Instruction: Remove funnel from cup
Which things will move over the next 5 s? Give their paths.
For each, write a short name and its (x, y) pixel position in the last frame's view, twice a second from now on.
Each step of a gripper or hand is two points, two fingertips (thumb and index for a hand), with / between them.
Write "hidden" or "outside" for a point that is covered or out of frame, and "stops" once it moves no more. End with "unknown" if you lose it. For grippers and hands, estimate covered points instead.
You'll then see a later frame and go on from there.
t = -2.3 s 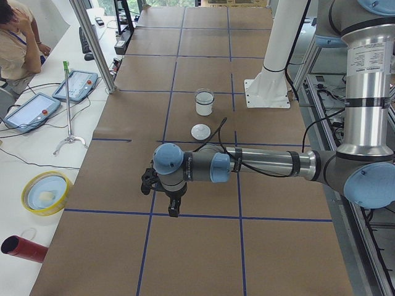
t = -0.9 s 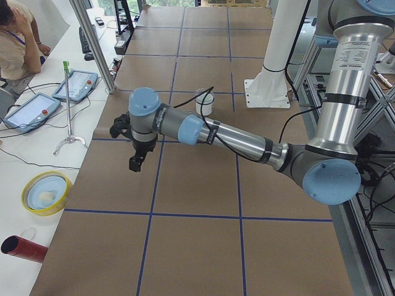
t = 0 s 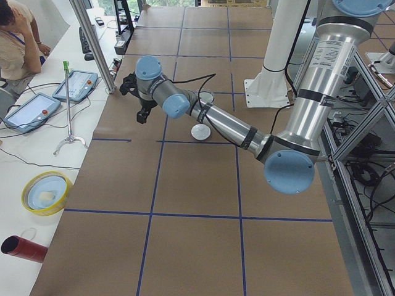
clear glass funnel: (204, 97) (204, 97) (204, 97) (204, 97) (204, 96) (204, 94) (204, 92) (191, 90) (176, 87) (160, 84) (154, 91)
robot's left gripper: (145, 121)/(155, 106) (175, 100)/(178, 85) (194, 88)/(193, 75) (203, 91)/(200, 80) (206, 95)/(204, 85) (206, 94)/(205, 90) (205, 89)/(204, 88) (192, 75)/(192, 75) (174, 69)/(174, 69) (155, 71)/(155, 70) (143, 92)/(143, 92)

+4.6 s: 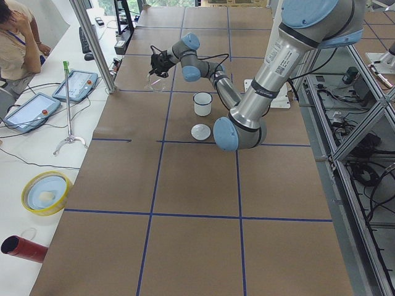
clear glass funnel: (157, 83) (153, 93) (149, 104) (145, 114) stops
human hand on the left: (11, 21)/(11, 10) (10, 21)/(10, 11) (10, 22)/(9, 12) (9, 22)/(8, 12) (8, 21)/(6, 10) (7, 20)/(4, 9) (7, 20)/(4, 9) (7, 20)/(4, 9) (10, 21)/(7, 10) (30, 27)/(31, 21) (56, 35)/(60, 36)
robot's left gripper: (152, 74)/(151, 74) (142, 99)/(141, 98) (140, 109)/(139, 108) (141, 106)/(135, 96) (153, 100)/(149, 85) (165, 85)/(165, 70) (172, 95)/(171, 81) (185, 112)/(185, 101) (196, 129)/(196, 117) (201, 134)/(200, 122) (201, 133)/(201, 123)

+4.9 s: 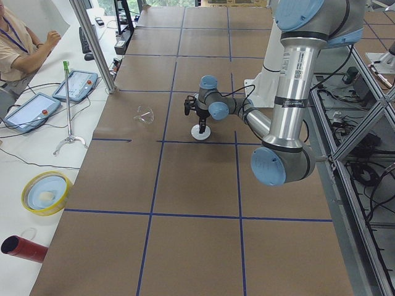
white round lid: (201, 131) (201, 131) (200, 126) (200, 120) (202, 101) (203, 90) (202, 93) (202, 94) stops
human hand on the left: (54, 33)/(58, 33) (64, 47)/(69, 48) (66, 50)/(71, 51) (66, 50)/(70, 52) stops
human hand on the right: (42, 52)/(47, 55) (32, 57)/(35, 60) (30, 58)/(32, 62) stops
robot's left gripper: (201, 134)/(201, 123) (201, 133)/(200, 124) (200, 130)/(200, 126) (200, 119)/(200, 115) (203, 97)/(202, 92) (202, 88)/(202, 84) (201, 92)/(200, 88) (203, 94)/(202, 90) stops

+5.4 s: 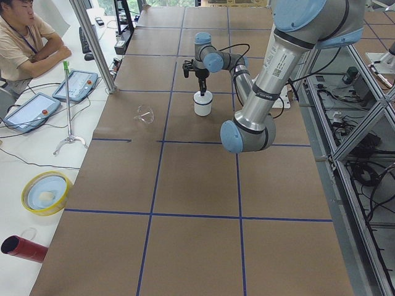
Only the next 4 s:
robot's left gripper: (203, 96)/(202, 92) (202, 97)/(201, 92) (198, 96)/(198, 85) (179, 106)/(184, 95) (164, 152)/(171, 136) (174, 208)/(181, 186) (179, 224)/(185, 200) stops

